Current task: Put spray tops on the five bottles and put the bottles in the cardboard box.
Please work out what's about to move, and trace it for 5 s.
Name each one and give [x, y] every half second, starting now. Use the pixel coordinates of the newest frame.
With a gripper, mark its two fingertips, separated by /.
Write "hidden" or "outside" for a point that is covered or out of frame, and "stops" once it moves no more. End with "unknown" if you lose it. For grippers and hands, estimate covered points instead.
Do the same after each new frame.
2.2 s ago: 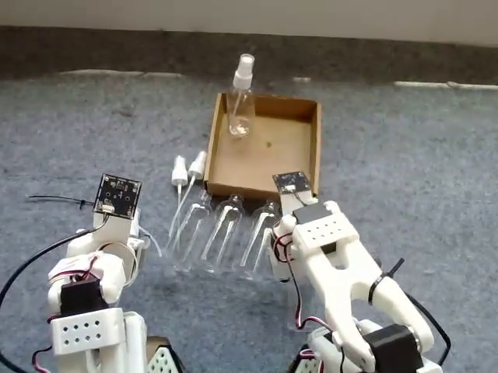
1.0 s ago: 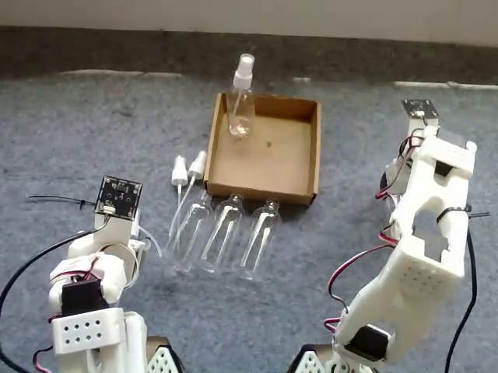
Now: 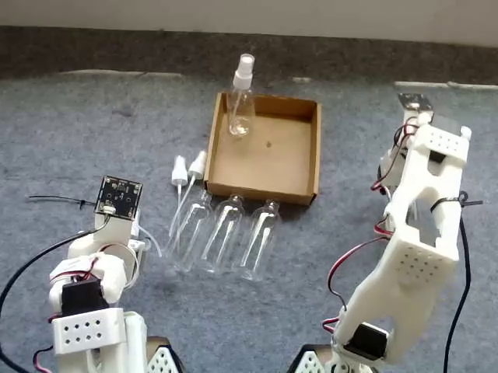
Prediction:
clear plastic bottle: [412, 203] [412, 200] [413, 179] [407, 161] [387, 181] [358, 204] stops
white spray top: [131, 222] [131, 222] [131, 222] [131, 222] [131, 222] [131, 222] [131, 222] [130, 222] [123, 214] [122, 189] [123, 181]
white spray top: [128, 245] [128, 245] [128, 245] [128, 245] [128, 245] [128, 245] [128, 245] [125, 246] [117, 239] hidden hidden
left gripper: [125, 248]/[136, 249] [125, 248]/[136, 249] [123, 246]/[135, 248] [103, 213]/[129, 216] [100, 169]/[145, 172] [97, 186]/[133, 204] [107, 208]/[152, 235] [111, 213]/[144, 234] [115, 204]/[135, 220] [119, 164]/[139, 175] [114, 159]/[138, 163]
right gripper: [385, 191]/[428, 196] [384, 198]/[427, 203] [390, 178]/[426, 184] [393, 148]/[426, 155] [360, 166]/[397, 157] [327, 190]/[361, 177] stops

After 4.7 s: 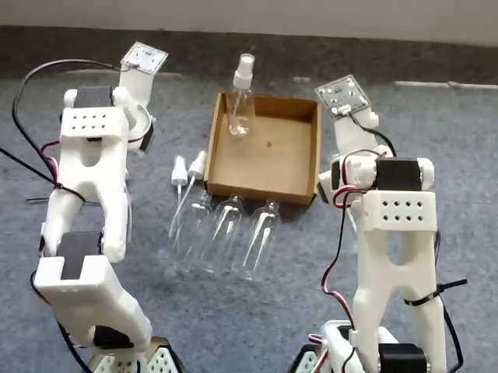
clear plastic bottle: [357, 205] [357, 208] [357, 209] [350, 208] [304, 196] [269, 204] [264, 207] [260, 210] stops
white spray top: [124, 175] [122, 185] [116, 181] [108, 160] [92, 98] [139, 126] [178, 110] [216, 95] [246, 90] [257, 113] [261, 146]
left gripper: [121, 142]/[143, 150] [108, 170]/[134, 171] [100, 167]/[124, 166] [92, 142]/[113, 138] [73, 53]/[95, 48] [114, 56]/[143, 54] [155, 42]/[185, 40] [197, 27]/[227, 26] [230, 22]/[261, 21] [244, 49]/[275, 50] [252, 95]/[279, 99]
right gripper: [326, 191]/[360, 178] [326, 194]/[360, 181] [326, 196]/[360, 183] [319, 196]/[353, 182] [274, 187]/[308, 169] [244, 190]/[278, 176] [238, 192]/[271, 175] [232, 195]/[265, 175] [228, 196]/[261, 175] [228, 196]/[261, 175] [232, 195]/[266, 174]

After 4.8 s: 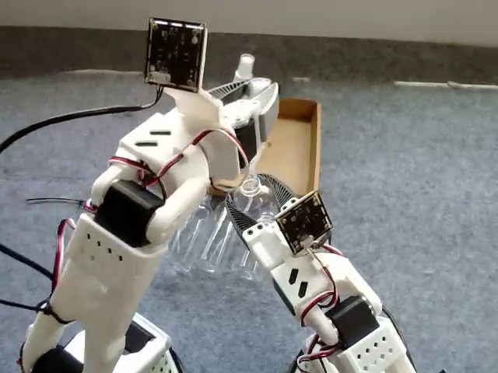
clear plastic bottle: [257, 212] [265, 211] [269, 210] [269, 210] [270, 209] [272, 208] [272, 160] [249, 143] [234, 134] stops
white spray top: [259, 138] [265, 158] [269, 171] [269, 172] [266, 175] [261, 180] [267, 129] [246, 113] [232, 105] [229, 107] [227, 107]
left gripper: [249, 81]/[276, 84] [257, 116]/[283, 123] [256, 133]/[282, 143] [241, 124]/[270, 135] [216, 112]/[248, 124] [185, 99]/[219, 110] [101, 204]/[118, 206] [100, 221]/[114, 222] [100, 232]/[111, 232] stops
right gripper: [228, 196]/[261, 175] [238, 195]/[274, 173] [243, 194]/[282, 172] [243, 194]/[282, 171] [243, 192]/[280, 169] [244, 189]/[275, 167] [247, 145]/[280, 128] [227, 127]/[260, 114] [214, 117]/[246, 106] [211, 117]/[242, 106] [210, 116]/[240, 106]

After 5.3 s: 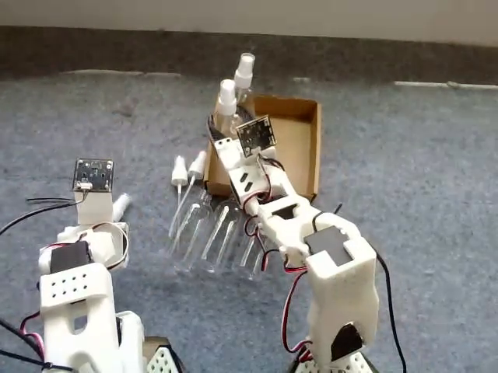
clear plastic bottle: [241, 110] [244, 106] [244, 106] [244, 106] [247, 103] [250, 101] [248, 105] [257, 111] [263, 114] stops
white spray top: [243, 81] [244, 76] [244, 76] [244, 76] [244, 73] [244, 70] [209, 98] [195, 116] [196, 120] stops
clear plastic bottle: [230, 136] [233, 135] [233, 135] [233, 136] [234, 136] [236, 136] [236, 137] [242, 138] stops
white spray top: [227, 107] [230, 106] [230, 106] [232, 107] [234, 107] [237, 107] [237, 109] [245, 111] stops
right gripper: [210, 116]/[240, 106] [213, 114]/[243, 105] [213, 114]/[243, 105] [214, 115]/[244, 104] [215, 114]/[248, 102] [217, 113]/[252, 99] [218, 113]/[253, 99] [223, 112]/[259, 99] [245, 110]/[282, 101] [274, 107]/[312, 102] [303, 104]/[342, 104]

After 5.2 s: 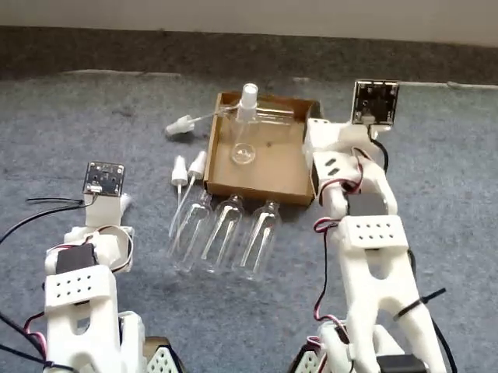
clear plastic bottle: [261, 114] [259, 112] [256, 111] [253, 109] hidden [251, 89] [235, 90] [190, 107] [167, 144] [163, 170] [158, 197]
white spray top: [196, 120] [194, 118] [192, 116] [191, 114] [184, 107] [181, 97] [185, 76] stops
clear plastic bottle: [244, 139] [239, 132] [233, 125] [228, 118] [227, 107] [230, 112] [225, 125] [199, 129] stops
white spray top: [247, 113] [234, 106] [221, 99] [209, 92] [216, 79] [217, 81] [223, 92] [207, 99] stops
white spray top: [179, 193] [179, 193] [179, 193] [179, 193] [177, 193] [177, 193] [175, 193] [167, 194] stops
white spray top: [190, 186] [190, 186] [190, 186] [190, 186] [186, 185] [188, 186] [184, 186] [170, 189] stops
cardboard box: [264, 148] [264, 148] [264, 148] [264, 148] [257, 135] [254, 133] [250, 134] [232, 134] stops
right gripper: [315, 103]/[354, 105] [294, 113]/[327, 106] [274, 123]/[299, 107] [253, 132]/[272, 109] [250, 121]/[268, 99] [250, 114]/[269, 92] [237, 113]/[259, 94] [190, 129]/[215, 111] [160, 167]/[186, 151] [205, 150]/[234, 139] [251, 132]/[282, 127]

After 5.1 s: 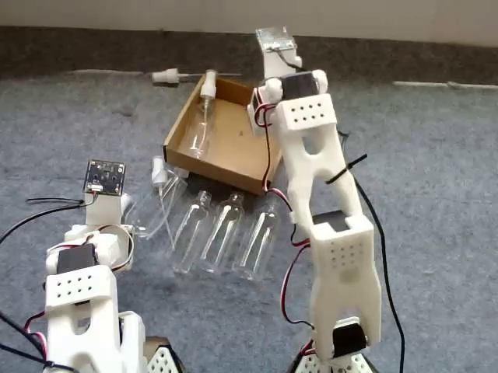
clear plastic bottle: [201, 128] [209, 138] [240, 159] [258, 174] [245, 178] [232, 180] [227, 180] [227, 180] [227, 180] [225, 179] [221, 177]
white spray top: [207, 99] [210, 104] [235, 129] [247, 144] [232, 148] [216, 150] [211, 151] [211, 151] [211, 151] hidden [205, 148]
clear plastic bottle: [191, 232] [191, 234] [190, 236] [188, 239] [186, 238] [183, 236] [182, 235] [182, 235] [182, 235] [180, 235] [177, 235]
clear plastic bottle: [223, 234] [223, 234] [223, 241] [225, 250] [226, 252] [225, 251] [224, 251] [224, 251] [224, 251] [221, 250] [216, 248]
clear plastic bottle: [259, 240] [259, 240] [258, 246] [268, 252] [269, 253] [268, 253] [268, 253] [268, 253] [268, 253] [264, 251] [258, 249]
cardboard box: [232, 134] [242, 141] [266, 155] [282, 165] [267, 166] [254, 166] [250, 166] [250, 166] [250, 166] [248, 163] [244, 159]
right gripper: [261, 129]/[292, 124] [284, 154]/[300, 152] [309, 166]/[322, 164] [326, 174]/[339, 170] [308, 166]/[322, 163] [292, 157]/[314, 155] [264, 149]/[292, 143] [229, 141]/[257, 129] [210, 165]/[239, 148] [205, 182]/[232, 164] [205, 180]/[230, 163]

